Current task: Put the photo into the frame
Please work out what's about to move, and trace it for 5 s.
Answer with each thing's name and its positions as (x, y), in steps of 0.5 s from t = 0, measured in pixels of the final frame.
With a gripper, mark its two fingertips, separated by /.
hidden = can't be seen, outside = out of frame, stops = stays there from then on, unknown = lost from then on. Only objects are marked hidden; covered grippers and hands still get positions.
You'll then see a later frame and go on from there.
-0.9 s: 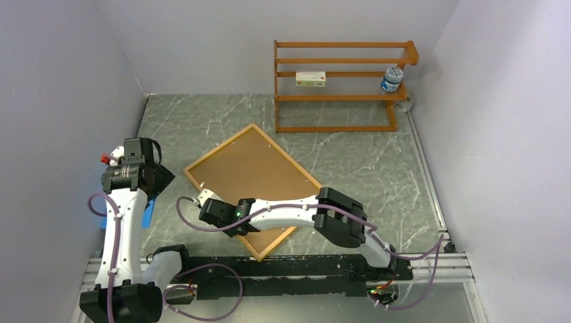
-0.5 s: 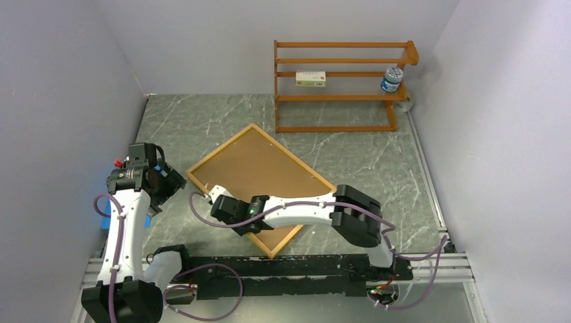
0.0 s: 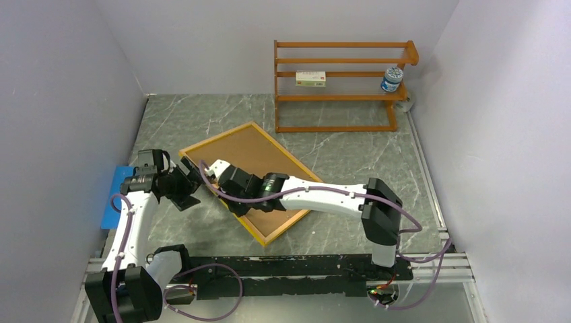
yellow picture frame with photo: (256, 176) (253, 178) (247, 178) (236, 186) (234, 186) (233, 185) (243, 183) (250, 177) (261, 170) (257, 173) (251, 181)
robot's left gripper: (199, 200)/(213, 182) (208, 181)/(214, 172) (202, 172)/(205, 167) (191, 176)/(194, 171) (190, 176)/(193, 171) (176, 172)/(188, 153) (155, 148)/(174, 126) (161, 159)/(181, 139) (179, 157)/(199, 143) (187, 148)/(205, 137) (178, 140)/(191, 128)
robot's right gripper: (231, 209)/(234, 205) (231, 207)/(234, 204) (226, 195)/(237, 183) (207, 198)/(225, 173) (216, 206)/(223, 192) (220, 195)/(223, 189) (241, 169)/(244, 163) (261, 155)/(264, 151) (281, 141)/(284, 140) (280, 144)/(282, 144) (276, 154)/(280, 155)

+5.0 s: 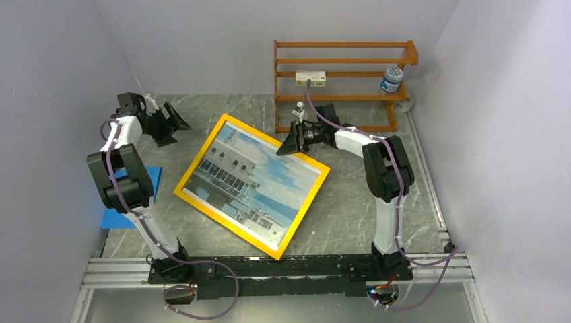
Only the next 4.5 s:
yellow picture frame with photo: (251, 181) (252, 187) (252, 189) (252, 190) (255, 185) (264, 183) (270, 182) stops
robot's left gripper: (178, 140)/(191, 128) (188, 151)/(199, 138) (188, 151)/(198, 138) (190, 154)/(200, 140) (201, 159)/(210, 145) (209, 171)/(220, 158) (197, 187)/(215, 174) (172, 154)/(196, 143) (131, 164)/(160, 148) (115, 188)/(144, 167)
robot's right gripper: (276, 154)/(280, 155) (278, 155)/(287, 159) (294, 145)/(312, 150) (318, 181)/(340, 192) (305, 177)/(323, 188) (313, 148)/(330, 158) (326, 137)/(346, 149) (337, 144)/(362, 154) (398, 156)/(426, 174) (423, 167)/(452, 187)

